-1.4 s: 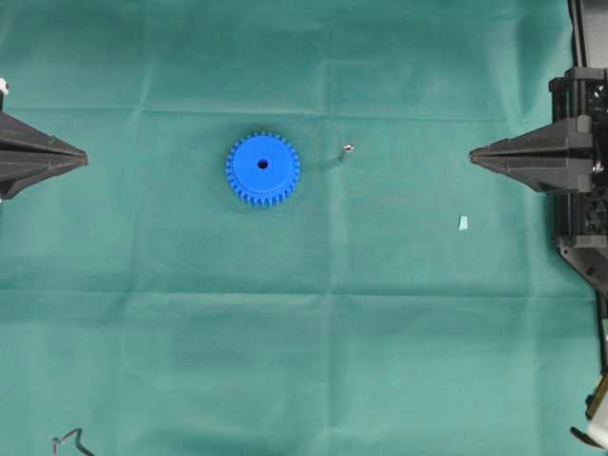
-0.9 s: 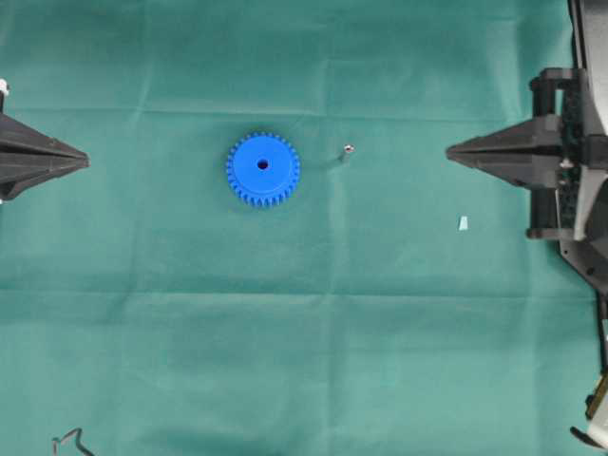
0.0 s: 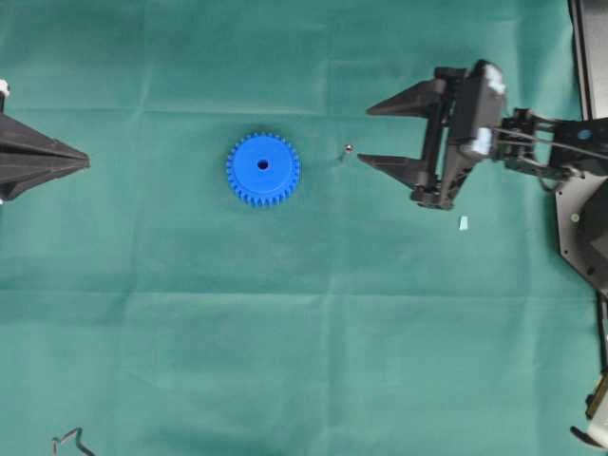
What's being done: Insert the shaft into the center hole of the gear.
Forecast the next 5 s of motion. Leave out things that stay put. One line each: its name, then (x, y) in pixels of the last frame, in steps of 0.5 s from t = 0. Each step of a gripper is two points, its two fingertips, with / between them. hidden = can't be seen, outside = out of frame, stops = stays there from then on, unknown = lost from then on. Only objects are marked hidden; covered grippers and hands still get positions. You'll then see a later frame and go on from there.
small metal shaft: (347, 153) (347, 153) (347, 153) (347, 153) (348, 148) (346, 139) (305, 138) (264, 140) (262, 145) (259, 151) (257, 155)
robot's right gripper: (359, 157)/(371, 106) (346, 165)/(360, 120) (337, 164)/(351, 122) (341, 156)/(344, 148) (346, 151)/(349, 143) (351, 139)/(353, 129) (288, 140)/(290, 131) (261, 143)/(263, 133) (254, 151)/(256, 142) (251, 148)/(253, 138) (249, 155)/(251, 146)

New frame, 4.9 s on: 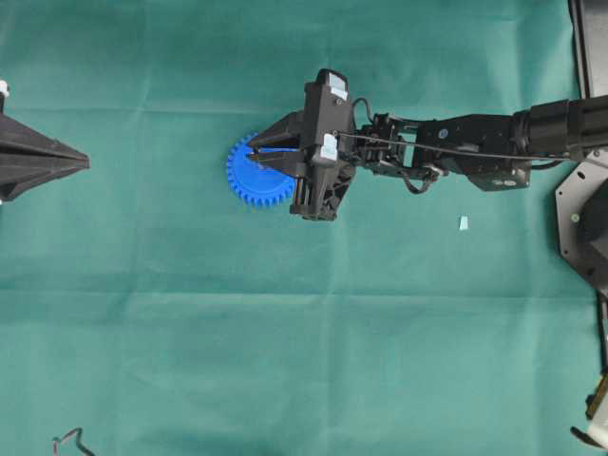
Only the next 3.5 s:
robot's right gripper: (249, 155)/(251, 146) (250, 153)/(253, 144) (251, 150)/(253, 140) (253, 161)/(255, 152) (253, 164)/(255, 155) (251, 174)/(258, 146) (260, 160)/(272, 99) (352, 150)/(362, 82)

